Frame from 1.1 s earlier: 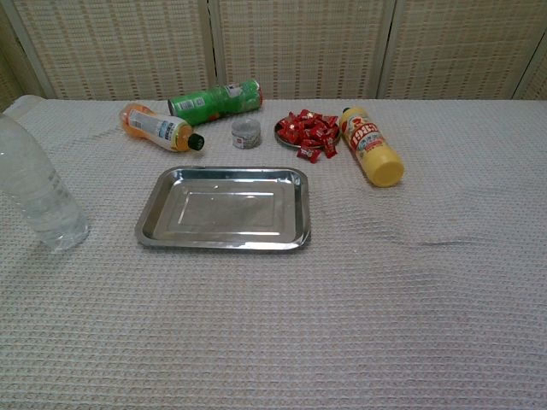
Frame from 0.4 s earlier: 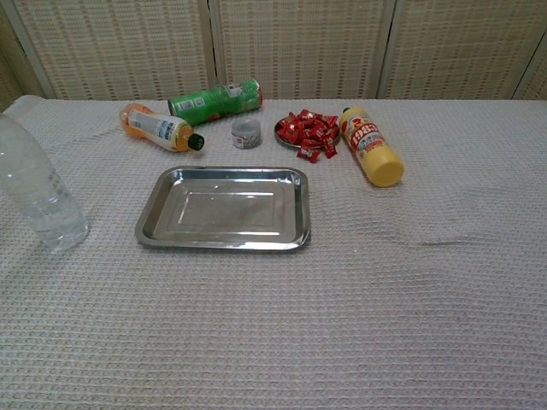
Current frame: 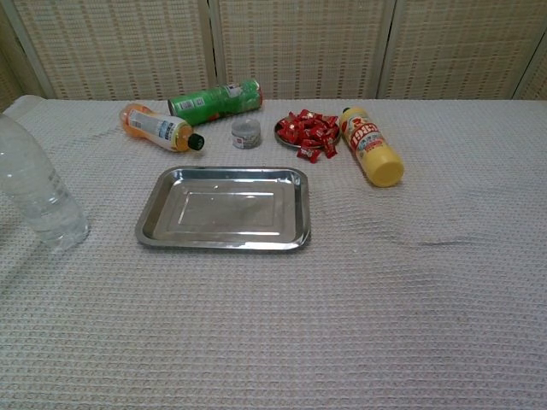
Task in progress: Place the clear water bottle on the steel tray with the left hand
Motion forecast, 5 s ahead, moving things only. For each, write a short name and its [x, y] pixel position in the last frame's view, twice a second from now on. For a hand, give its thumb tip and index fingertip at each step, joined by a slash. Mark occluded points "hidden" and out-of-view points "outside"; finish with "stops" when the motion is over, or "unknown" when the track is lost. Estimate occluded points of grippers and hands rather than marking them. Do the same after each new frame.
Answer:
clear water bottle: [34, 181] [34, 181] [35, 178] [32, 179] [2, 169] [33, 153] [25, 135] [32, 129] [31, 131] [93, 138] [165, 147]
left robot hand: outside [19, 205]/[19, 145] [47, 204]/[41, 149] [44, 199]/[48, 166] outside [27, 160]/[35, 125] [16, 133]/[21, 101] [28, 133]/[36, 94] [25, 135]/[34, 95] [107, 163]/[115, 125] [181, 175]/[183, 137]

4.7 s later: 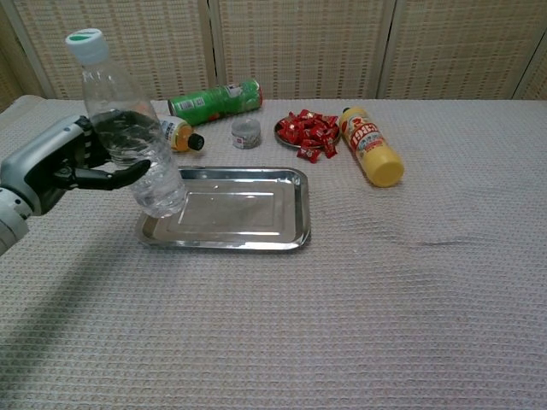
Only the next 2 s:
clear water bottle: [131, 131] [188, 157] [179, 158] [171, 158] [172, 159]
left robot hand: [150, 163]/[156, 125] [202, 184]/[202, 145] [190, 186]/[189, 136] [181, 188]/[180, 128] [182, 189]/[181, 124]

